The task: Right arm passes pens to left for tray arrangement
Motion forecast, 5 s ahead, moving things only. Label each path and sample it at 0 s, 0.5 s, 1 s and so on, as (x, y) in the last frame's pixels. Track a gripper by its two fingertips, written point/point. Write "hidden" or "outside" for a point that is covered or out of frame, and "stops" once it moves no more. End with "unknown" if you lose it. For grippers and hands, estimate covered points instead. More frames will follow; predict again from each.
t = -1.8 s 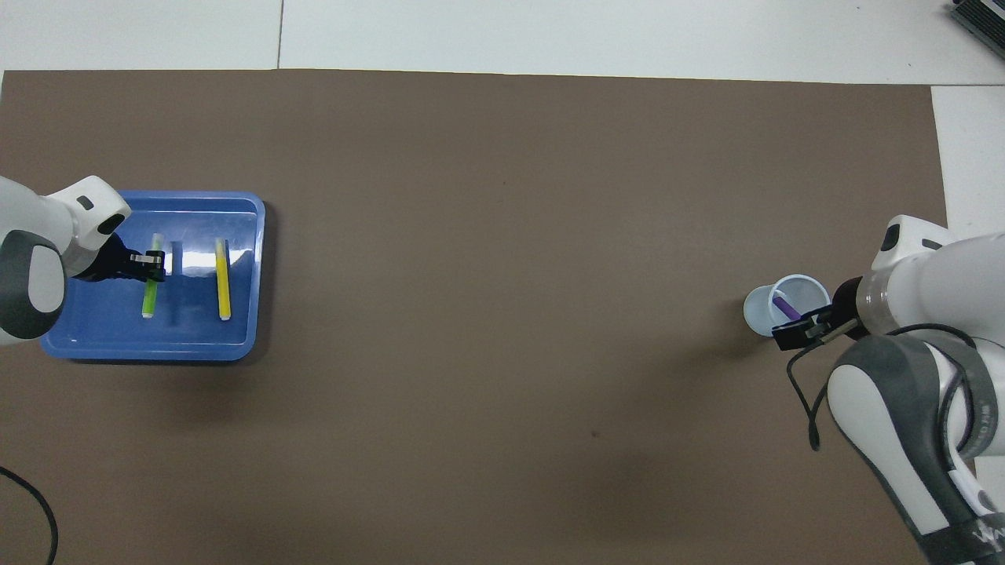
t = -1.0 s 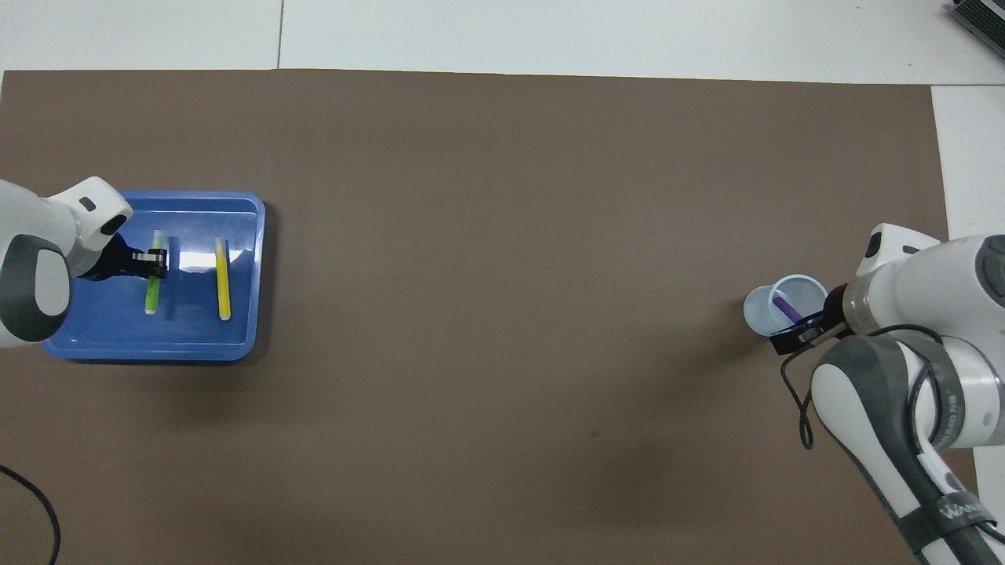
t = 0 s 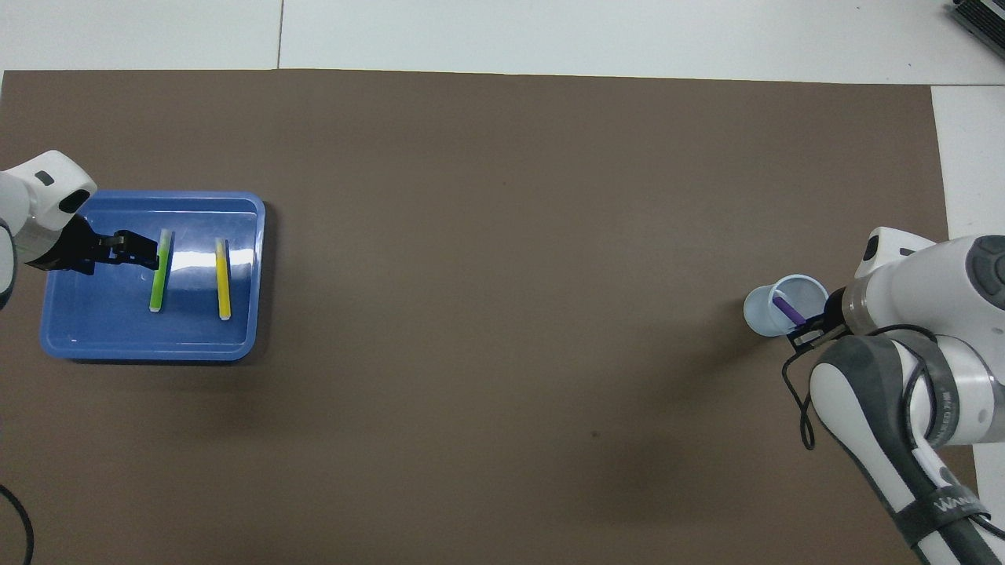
purple pen: (785, 308) (785, 311) (788, 315) (802, 313) (834, 308) (828, 304) (769, 302) (706, 300) (634, 300) (571, 300) (531, 305)
robot's left gripper: (151, 261)/(89, 266) (144, 269)/(78, 289) (174, 291)/(105, 324) (249, 303)/(182, 351) (306, 301)/(251, 366) (360, 284)/(324, 359) (402, 272)/(387, 353) (452, 264)/(451, 346) (482, 260)/(485, 343) (525, 279)/(531, 363) (546, 288)/(549, 365)
robot's right gripper: (817, 323)/(796, 334) (813, 327)/(803, 332) (815, 329)/(805, 335) (838, 328)/(827, 334) (876, 322)/(864, 328) (886, 320)/(874, 327) (813, 318)/(803, 324) (755, 315)/(748, 321) (683, 322)/(677, 330) (613, 314)/(607, 323) (569, 320)/(563, 330)

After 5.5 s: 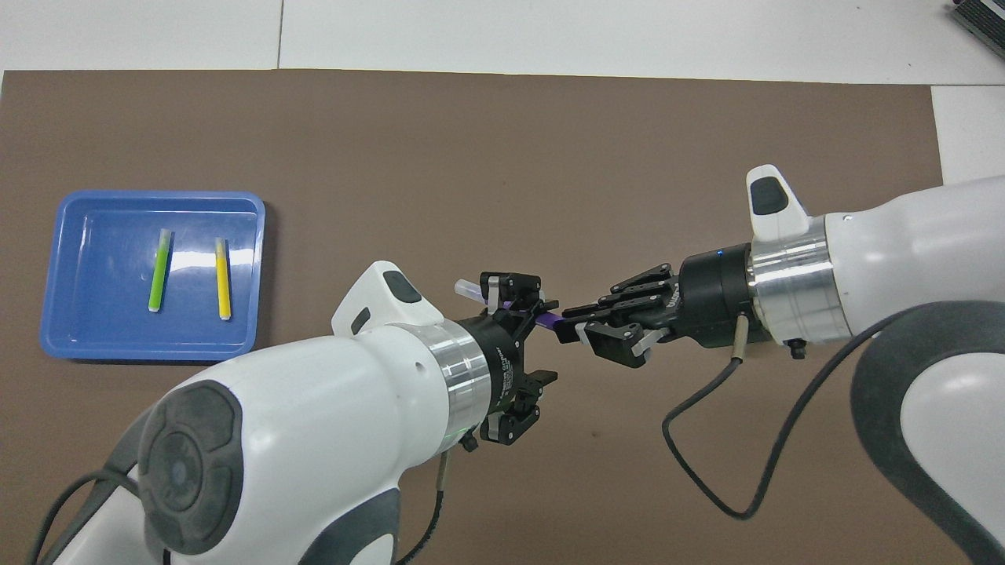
purple pen: (518, 309) (520, 316) (521, 320) (521, 325) (519, 330) (517, 330) (481, 325) (393, 310) (277, 299) (161, 298) (91, 289)
robot's left gripper: (548, 303)/(548, 368) (548, 310)/(543, 364) (546, 311)/(540, 363) (540, 309)/(535, 360) (534, 313)/(534, 331) (534, 313)/(534, 330) (523, 314)/(521, 331) (416, 297)/(412, 312) (281, 287)/(272, 299) (167, 299)/(154, 306) (97, 297)/(83, 300)
robot's right gripper: (568, 322)/(561, 332) (568, 324)/(561, 333) (568, 323)/(562, 332) (569, 322)/(562, 332) (567, 326)/(560, 336) (567, 326)/(560, 336) (588, 296)/(559, 336) (610, 285)/(573, 330) (691, 259)/(644, 295) (779, 244)/(724, 282) (895, 216)/(823, 258)

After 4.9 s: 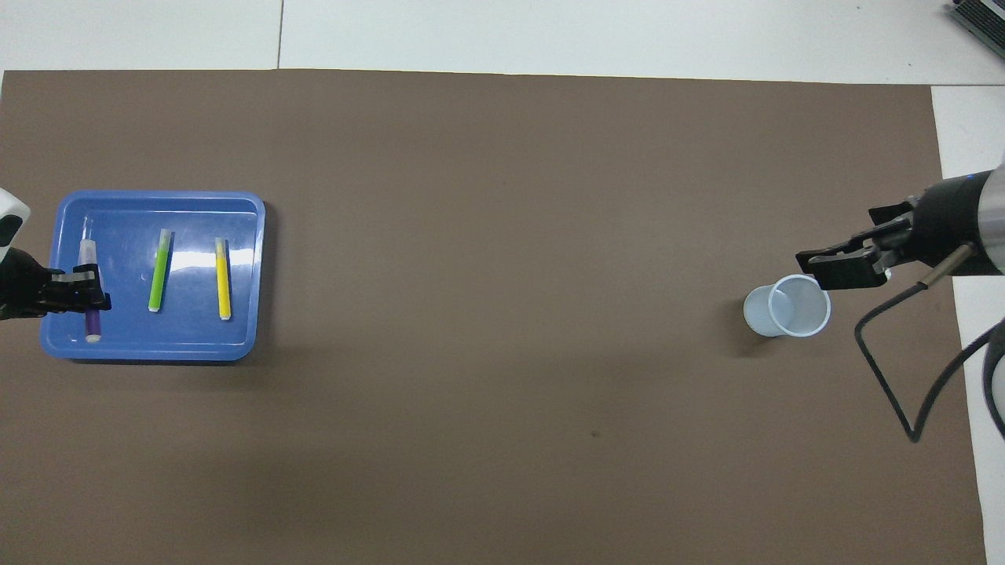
purple pen: (90, 292) (97, 273) (89, 276) (102, 275) (106, 275) stops
robot's left gripper: (100, 300)/(87, 303) (102, 282)/(89, 283) (89, 287)/(77, 287) (109, 282)/(97, 283) (122, 280)/(88, 280) (127, 276)/(68, 279) (100, 260)/(35, 274) (45, 265)/outside (35, 309)/outside (66, 313)/outside (68, 300)/outside
robot's right gripper: (878, 219)/(809, 260) (979, 208)/(900, 245) (987, 211)/(908, 246) (992, 208)/(911, 243) stops

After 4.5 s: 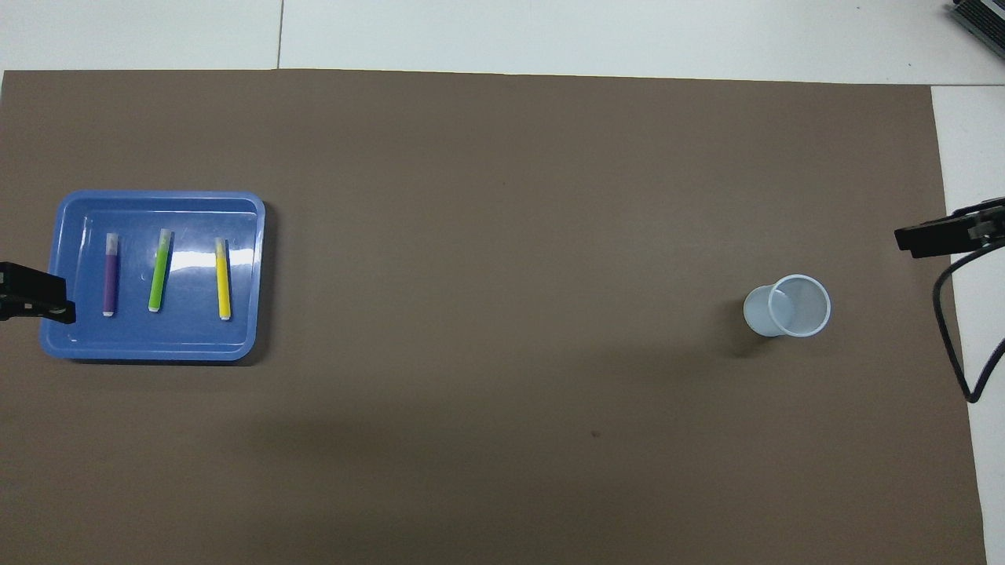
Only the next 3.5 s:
robot's left gripper: (64, 313)/outside (69, 299)/outside (90, 276)/(2, 292) stops

